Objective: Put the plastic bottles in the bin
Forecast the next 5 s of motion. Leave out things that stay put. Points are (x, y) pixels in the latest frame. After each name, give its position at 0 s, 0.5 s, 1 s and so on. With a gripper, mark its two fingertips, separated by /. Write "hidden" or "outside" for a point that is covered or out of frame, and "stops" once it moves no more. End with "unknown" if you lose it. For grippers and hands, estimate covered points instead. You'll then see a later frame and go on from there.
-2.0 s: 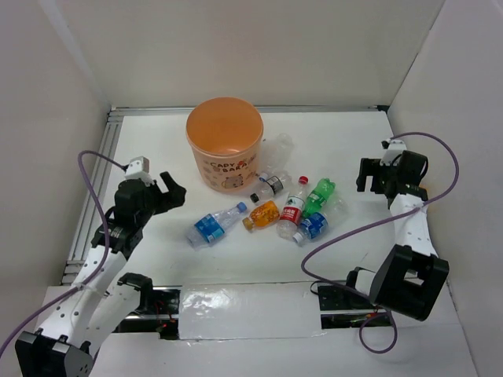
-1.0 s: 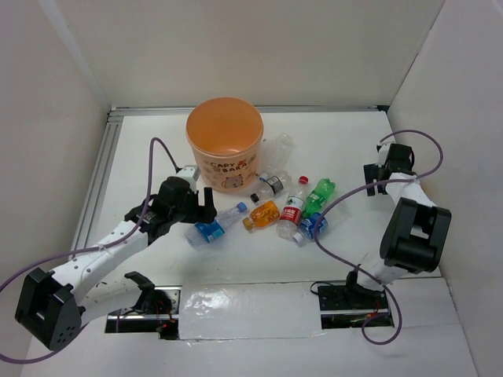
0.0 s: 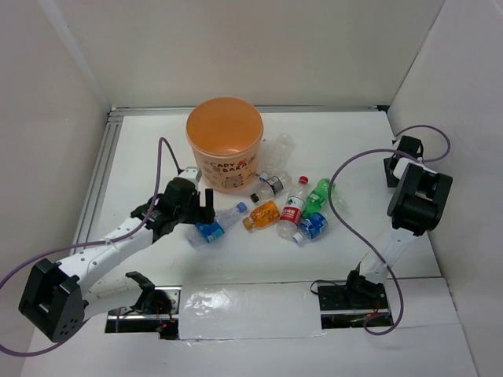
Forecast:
small bottle with yellow cap: hidden hidden (343, 123) (248, 104) hidden (229, 152) (229, 152) hidden hidden hidden hidden
blue-label bottle with blue cap: (215, 226) (215, 226) (215, 226) (216, 226) (220, 226) (223, 229) (228, 212) (237, 138) (228, 134) (227, 144) (228, 146)
blue-label bottle with white cap: (320, 221) (320, 221) (320, 221) (320, 221) (320, 221) (320, 221) (320, 221) (320, 221) (320, 221) (321, 225) (323, 206)
robot's left gripper: (189, 211)/(214, 213) (189, 207)/(214, 212) (199, 210)/(220, 220) (202, 216)/(221, 226) (212, 216)/(223, 221) (213, 222)/(229, 232) (223, 231)/(225, 232) (236, 146)/(238, 147) (214, 113)/(230, 113) (214, 133)/(242, 141) (222, 211)/(242, 226)
robot's right gripper: (399, 186)/(420, 183) (390, 183)/(404, 181) (330, 115)/(341, 107) (221, 104)/(225, 92) (239, 118)/(249, 103) (285, 150)/(297, 138) (300, 169)/(314, 159) (320, 200)/(328, 179) (322, 223)/(318, 195) (318, 241)/(307, 218) (318, 233)/(311, 215)

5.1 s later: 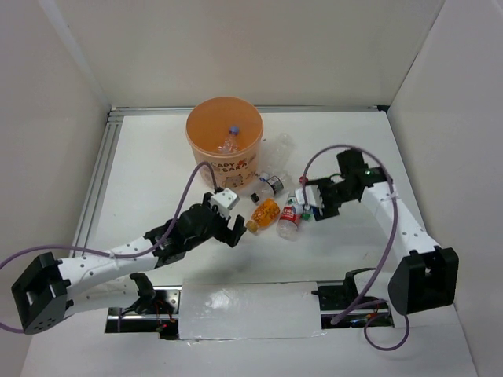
blue-label bottle with white cap: (324, 199) (250, 100) (204, 130) (220, 146) hidden hidden (207, 148) (207, 148) (207, 146) (204, 141) (204, 141)
small orange bottle: (263, 214) (263, 214) (268, 215) (275, 205) (277, 162) hidden hidden hidden hidden hidden hidden
green bottle: (317, 198) (317, 198) (318, 198) (318, 200) (318, 200) (319, 200) (321, 193) (306, 122) (248, 95) hidden hidden
red-label bottle with red cap: (292, 210) (292, 210) (294, 210) (302, 210) (302, 210) (302, 210) (302, 210) (302, 210) (302, 210) (302, 210) (292, 186)
robot's left gripper: (226, 212)/(246, 227) (238, 219)/(257, 236) (253, 208)/(272, 223) (263, 213)/(273, 222) (260, 147)/(274, 154) (209, 116)/(235, 115) (246, 154)/(272, 167) (255, 226)/(276, 236) (275, 221)/(297, 228) (292, 211)/(317, 213) (290, 218)/(301, 220)
robot's right gripper: (315, 213)/(309, 194) (239, 114)/(241, 88) (207, 120)/(213, 95) (318, 122)/(321, 119) (316, 190)/(334, 184) (311, 196)/(330, 191) (312, 200)/(324, 197) (297, 122)/(307, 112) (210, 121)/(218, 97) (304, 114)/(324, 103) (344, 161)/(355, 158)

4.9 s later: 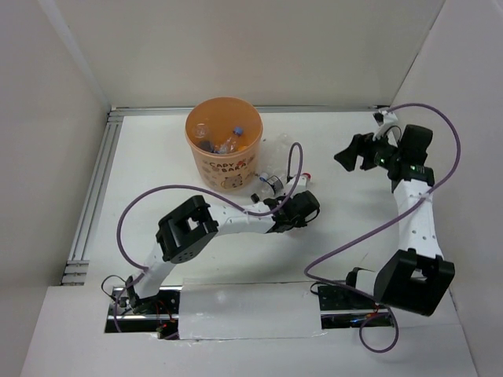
red-label bottle with red cap: (298, 204) (278, 141) (227, 113) (227, 131) (233, 140) stops
clear unlabelled bottle: (276, 156) (276, 156) (276, 156) (276, 156) (276, 156) (283, 154) (290, 100) (215, 126) (204, 135) stops
robot's left gripper: (295, 217)/(301, 218) (286, 174)/(300, 179) (209, 117)/(227, 114) (217, 144)/(245, 151) (229, 205)/(253, 221) (231, 210)/(255, 225) (234, 220)/(257, 236) (230, 227)/(253, 241) (219, 230)/(243, 242) (217, 234)/(241, 245) (214, 235)/(238, 245)
robot's right gripper: (336, 155)/(354, 150) (344, 167)/(363, 163) (312, 173)/(326, 170) (298, 143)/(314, 145) (274, 146)/(292, 150) (275, 149)/(284, 152) (284, 91)/(291, 89) (211, 102)/(222, 86) (285, 106)/(288, 100) (273, 194)/(280, 174) (279, 197)/(287, 179)

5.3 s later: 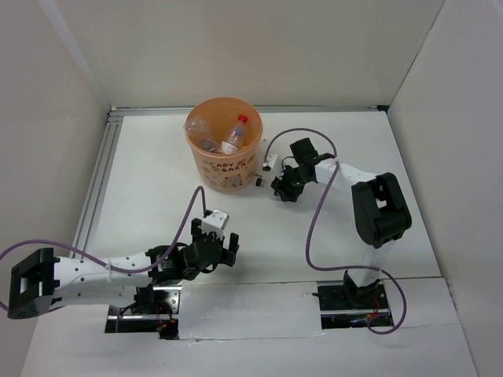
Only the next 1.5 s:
small bottle with black cap and label: (279, 185) (267, 139) (228, 117) (228, 137)
robot's left gripper: (214, 235)/(238, 245) (216, 232)/(240, 242) (217, 230)/(241, 240) (223, 222)/(248, 232)
robot's right gripper: (283, 199)/(287, 188) (279, 145)/(283, 126) (230, 133)/(238, 111) (310, 100)/(337, 93)

